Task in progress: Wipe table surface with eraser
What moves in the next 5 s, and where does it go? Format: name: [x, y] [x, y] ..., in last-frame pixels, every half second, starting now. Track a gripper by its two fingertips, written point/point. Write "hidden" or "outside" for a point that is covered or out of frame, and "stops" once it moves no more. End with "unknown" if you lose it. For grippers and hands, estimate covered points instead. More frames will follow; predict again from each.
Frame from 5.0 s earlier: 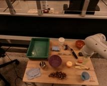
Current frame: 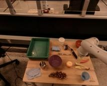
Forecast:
robot's right gripper: [78, 61]/[76, 50] [77, 60]/[76, 49] [76, 59]/[75, 49] [76, 58]/[75, 48] [76, 58]/[76, 48] [76, 57]/[76, 47] [77, 57]/[78, 47] [79, 57]/[78, 47] [81, 57]/[81, 47] [80, 57]/[80, 47] [80, 56]/[79, 47]

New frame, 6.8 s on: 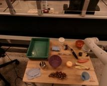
robot's right gripper: [83, 57]/[82, 48] [84, 57]/[83, 48] [84, 57]/[84, 48] [84, 58]/[84, 49] [84, 57]/[83, 50] [84, 55]/[84, 52] [84, 54]/[84, 53] [84, 53]/[84, 52] [84, 53]/[84, 52] [85, 52]/[85, 51] [84, 52]/[84, 51]

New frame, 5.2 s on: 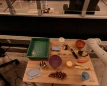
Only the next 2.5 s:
robot's right gripper: [83, 52]/[83, 51] [82, 52]/[82, 51] [82, 53]/[82, 52] [82, 53]/[82, 52] [83, 54]/[83, 53] [85, 53]/[85, 53]

